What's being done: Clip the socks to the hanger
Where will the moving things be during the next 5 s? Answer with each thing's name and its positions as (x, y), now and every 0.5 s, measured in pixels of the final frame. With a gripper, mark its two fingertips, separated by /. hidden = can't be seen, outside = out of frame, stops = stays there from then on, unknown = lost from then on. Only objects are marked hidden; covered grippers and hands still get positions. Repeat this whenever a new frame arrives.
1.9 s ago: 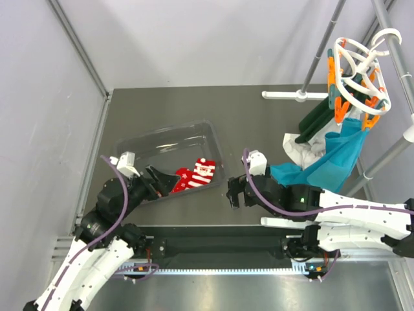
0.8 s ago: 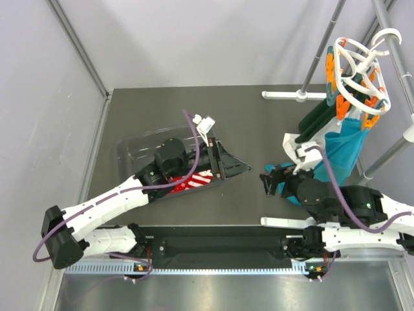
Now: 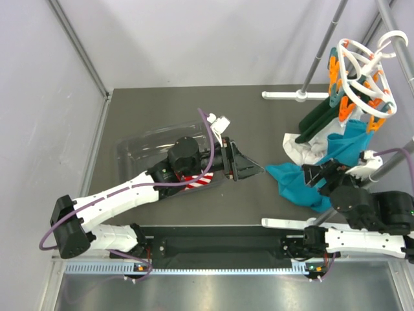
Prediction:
white round clip hanger: (364, 82) (378, 84) (367, 81) (363, 80) (362, 80) (362, 80) (362, 80) (361, 80) (364, 78) (366, 74) (368, 65)
grey and white drying rack: (357, 111) (364, 113) (359, 111) (356, 111) (356, 111) (356, 111) (356, 111) (355, 111) (357, 110) (358, 107) (357, 102)
robot's left gripper: (258, 165)/(265, 169) (262, 161)/(268, 166) (271, 134)/(278, 144) (257, 129)/(266, 139) (268, 198)/(278, 205) (268, 214)/(278, 229) (275, 216)/(282, 231) (279, 220)/(283, 229) (279, 219)/(283, 228) (281, 218)/(284, 226) (286, 211)/(291, 219)
robot's right gripper: (305, 164)/(324, 170) (315, 160)/(337, 165) (286, 168)/(306, 157) (287, 149)/(308, 128) (265, 147)/(293, 130) (289, 144)/(317, 130) (284, 148)/(311, 134) (284, 148)/(311, 135) stops

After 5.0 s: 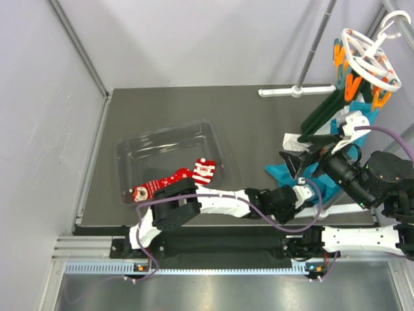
white round clip hanger: (368, 63) (364, 63) (360, 63) (357, 64) (357, 64) (357, 64) (357, 64) (357, 64) (357, 64) (359, 66) (362, 70)
robot's left gripper: (287, 209)/(292, 217) (288, 208)/(293, 215) (286, 197)/(295, 209) (303, 158)/(312, 170) (313, 94)/(321, 108) (321, 95)/(330, 109) (329, 90)/(338, 101) (330, 90)/(339, 99) (334, 89)/(342, 97) (338, 89)/(339, 90) (341, 106)/(344, 108)
robot's right gripper: (281, 149)/(308, 135) (285, 146)/(313, 135) (328, 103)/(357, 102) (320, 90)/(350, 91) (337, 89)/(361, 93) (340, 88)/(363, 93) (339, 89)/(364, 94) (341, 89)/(367, 94) (342, 90)/(369, 96) (342, 92)/(369, 98) (345, 92)/(365, 100)

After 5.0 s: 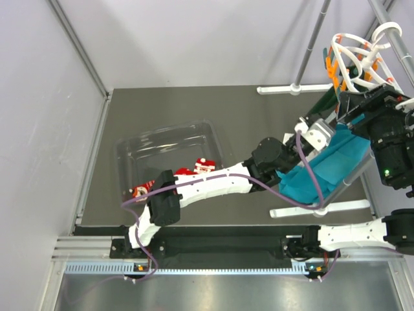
white round clip hanger: (362, 70) (362, 73) (363, 74) (362, 75) stops
robot's left gripper: (342, 105)/(345, 108) (336, 104)/(339, 107) (335, 102)/(338, 104) (338, 104)/(341, 106) (342, 106)/(345, 108) (331, 102)/(351, 117) (302, 95)/(317, 118) (327, 111)/(330, 127) (333, 117)/(335, 130) (345, 117)/(347, 127) (350, 120)/(352, 124)
robot's right gripper: (345, 92)/(366, 99) (338, 98)/(357, 106) (342, 93)/(361, 103) (340, 92)/(356, 101) (349, 93)/(359, 99) (350, 93)/(357, 97) (354, 100)/(360, 104) (346, 105)/(352, 107) (349, 105)/(354, 108) (348, 105)/(354, 108) (344, 102)/(358, 108)

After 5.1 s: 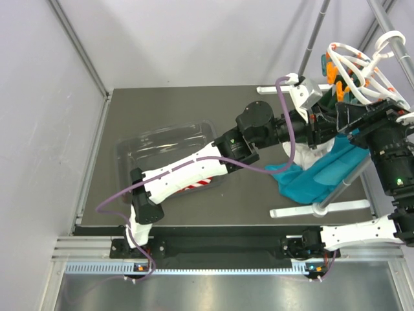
red and white striped sock: (198, 176) (198, 176) (198, 176) (198, 176) (198, 176) (197, 167) (195, 154) (210, 145) (257, 141) (294, 142) (304, 145)
red snowflake sock: (163, 186) (163, 186) (163, 186) (163, 186) (163, 186) (163, 183) (164, 179) (165, 174) (168, 169) (170, 166) (170, 166)
robot's left gripper: (350, 120)/(352, 123) (345, 118)/(347, 122) (291, 104)/(303, 116) (195, 138)/(205, 139) (192, 161)/(201, 161) (196, 162)/(203, 163) (198, 162)/(198, 162) (201, 126)/(201, 126) (254, 117)/(254, 117) (293, 122)/(293, 122) (307, 124)/(307, 124)
robot's right gripper: (342, 102)/(357, 108) (350, 106)/(351, 106) (349, 104)/(351, 105) (352, 106)/(354, 107) (353, 109)/(354, 109) (352, 109)/(354, 109) (351, 109)/(352, 109) (347, 109)/(349, 109) (345, 109)/(346, 109) stops

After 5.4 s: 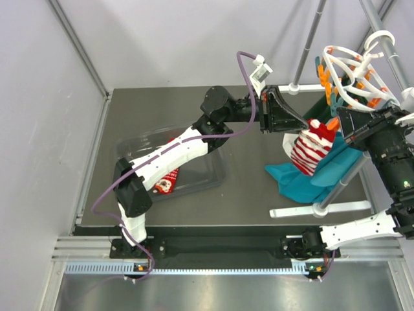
red and white striped sock: (312, 146) (315, 147) (315, 147) (313, 147) (307, 148) (282, 181) (263, 214) (260, 225) stops
white round clip hanger: (356, 80) (356, 80) (358, 81) (360, 81) (361, 83) (365, 86) stops
robot's left gripper: (308, 125)/(308, 125) (312, 120)/(312, 120) (315, 118)/(315, 118) (316, 117)/(316, 117) (316, 118)/(316, 118) (313, 117)/(314, 121) (289, 118)/(296, 125) (249, 145)/(258, 153) (280, 122)/(287, 135) (300, 124)/(310, 142) (321, 111)/(333, 131)
robot's right gripper: (342, 108)/(344, 109) (342, 108)/(343, 109) (335, 109)/(341, 111) (319, 113)/(341, 117) (292, 143)/(316, 138) (265, 183)/(286, 172) (265, 184)/(286, 176) (272, 165)/(294, 157) (284, 121)/(312, 118) (280, 101)/(317, 98) (320, 92)/(338, 91)

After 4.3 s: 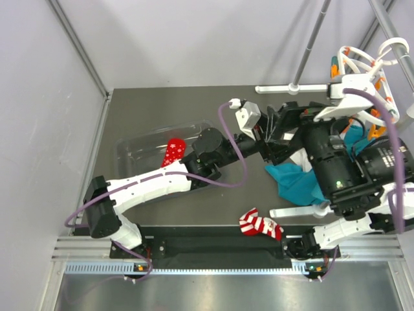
white round clip hanger: (366, 88) (366, 87) (366, 87) (366, 86) (366, 85) (366, 83) (366, 79) (365, 80) (365, 82) stops
robot's left gripper: (296, 126)/(305, 142) (311, 117)/(322, 136) (330, 103)/(343, 123) (335, 102)/(345, 117) (337, 104)/(341, 108) (331, 107)/(335, 111) (329, 112)/(333, 114) (334, 117)/(334, 117) (334, 123)/(334, 123) (292, 117)/(301, 126) (219, 107)/(227, 112)
robot's right gripper: (276, 103)/(314, 100) (310, 92)/(333, 91) (318, 103)/(332, 102) (322, 104)/(335, 104) (322, 105)/(337, 105) (323, 107)/(340, 109) (332, 107)/(345, 111) (331, 111)/(343, 115) (332, 113)/(341, 117) (321, 108)/(337, 111) (255, 104)/(279, 105)

